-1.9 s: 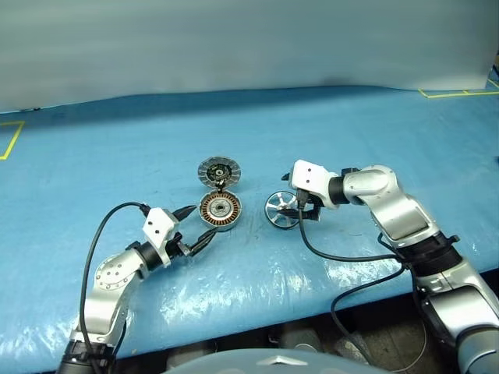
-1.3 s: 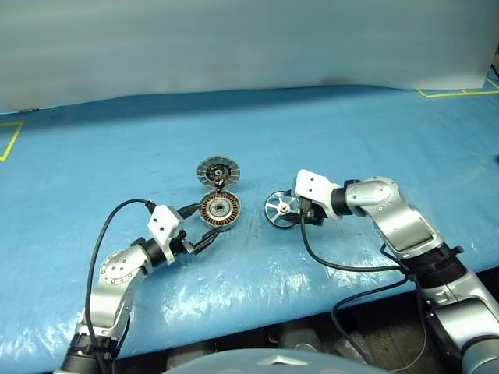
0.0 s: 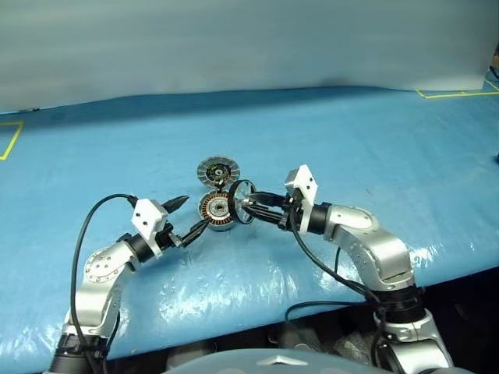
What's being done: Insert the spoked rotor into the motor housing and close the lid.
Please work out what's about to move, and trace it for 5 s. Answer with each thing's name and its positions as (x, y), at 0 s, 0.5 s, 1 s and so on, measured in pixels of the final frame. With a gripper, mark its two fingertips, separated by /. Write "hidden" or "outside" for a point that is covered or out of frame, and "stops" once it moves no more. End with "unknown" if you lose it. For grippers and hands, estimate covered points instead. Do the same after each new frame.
spoked rotor: (242, 202) (229, 198) (225, 199) (222, 205) (218, 207) stops
left gripper: (189, 196)/(211, 219) (191, 194)/(213, 217) (191, 199)/(212, 223) (192, 200)/(214, 224) (194, 201)/(215, 224) (193, 200)/(215, 222) (194, 198)/(215, 221) (195, 198)/(216, 221) (199, 179)/(215, 196) (210, 153)/(217, 161) (226, 144)/(227, 147)
right gripper: (247, 196)/(242, 206) (235, 193)/(229, 203) (229, 192)/(224, 202) (226, 199)/(221, 208) (229, 192)/(218, 214) (220, 198)/(217, 204) (215, 202)/(213, 205) (215, 206)/(213, 209) (223, 212)/(222, 214) (235, 211)/(234, 214) (244, 212)/(242, 215)

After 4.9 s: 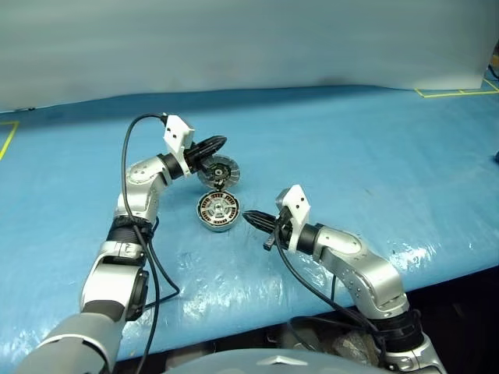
round silver lid: (218, 172) (220, 188) (223, 204) (222, 206) (221, 206) (221, 206) (220, 207) (218, 207) (213, 206) stops
left gripper: (225, 137)/(227, 140) (228, 171)/(229, 174) (231, 204)/(231, 208) (227, 201)/(227, 204) (194, 207)/(194, 210) (187, 215)/(187, 218) (185, 226)/(186, 228) (184, 222)/(185, 225) (189, 221)/(190, 223) stops
right gripper: (243, 212)/(242, 215) (246, 212)/(244, 215) (248, 212)/(247, 215) (246, 195)/(237, 206) (235, 187)/(218, 209) (229, 189)/(211, 215) (225, 194)/(211, 217) (224, 194)/(209, 216) (219, 193)/(204, 213) stops

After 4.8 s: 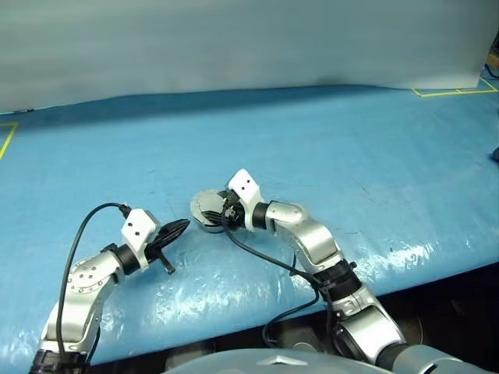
round motor housing: (213, 212) (213, 212) (214, 212) (218, 209) (223, 211) (223, 213) (223, 214) (227, 219) (230, 222) (233, 226) (233, 227)
round silver lid: (211, 207) (213, 208) (214, 208) (217, 205) (223, 207) (223, 209) (223, 211) (227, 215) (229, 218) (232, 221) (232, 222)
left gripper: (189, 220)/(189, 223) (190, 219)/(191, 222) (191, 218)/(192, 221) (194, 218)/(194, 221) (194, 217)/(196, 221) (196, 217)/(197, 221) (198, 217)/(199, 221) (203, 215)/(204, 218) (209, 214)/(211, 217) (216, 213)/(218, 216) (218, 213)/(219, 216)
right gripper: (218, 193)/(201, 212) (218, 194)/(203, 215) (219, 194)/(205, 216) (222, 190)/(208, 212) (228, 193)/(214, 214) (227, 195)/(214, 217) (227, 197)/(214, 219) (236, 194)/(222, 216) (248, 184)/(230, 205) (260, 175)/(238, 195) (254, 212)/(247, 222)

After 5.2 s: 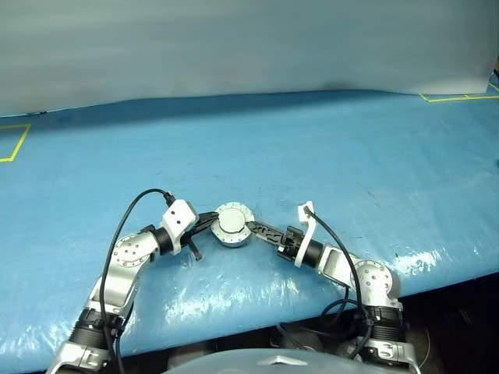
round motor housing: (233, 227) (230, 226) (225, 226) (222, 204) (212, 192) (203, 196) (201, 195) (181, 190) (161, 186) (148, 192) (141, 198)
round silver lid: (232, 222) (228, 222) (224, 223) (221, 201) (211, 190) (202, 195) (200, 193) (180, 188) (160, 183) (147, 188) (140, 193)
left gripper: (218, 213)/(219, 216) (214, 212)/(216, 215) (210, 212)/(211, 215) (200, 209)/(195, 208) (197, 204)/(188, 203) (211, 187)/(201, 193) (212, 181)/(204, 191) (190, 175)/(184, 187) (168, 169)/(165, 184) (141, 177)/(141, 192) (94, 195)/(98, 210)
right gripper: (246, 223)/(247, 232) (241, 224)/(242, 233) (236, 223)/(238, 232) (237, 199)/(238, 208) (230, 186)/(232, 195) (222, 189)/(225, 197) (223, 189)/(230, 195) (221, 186)/(229, 195) (220, 184)/(228, 195) (218, 187)/(225, 197) (217, 191)/(221, 199)

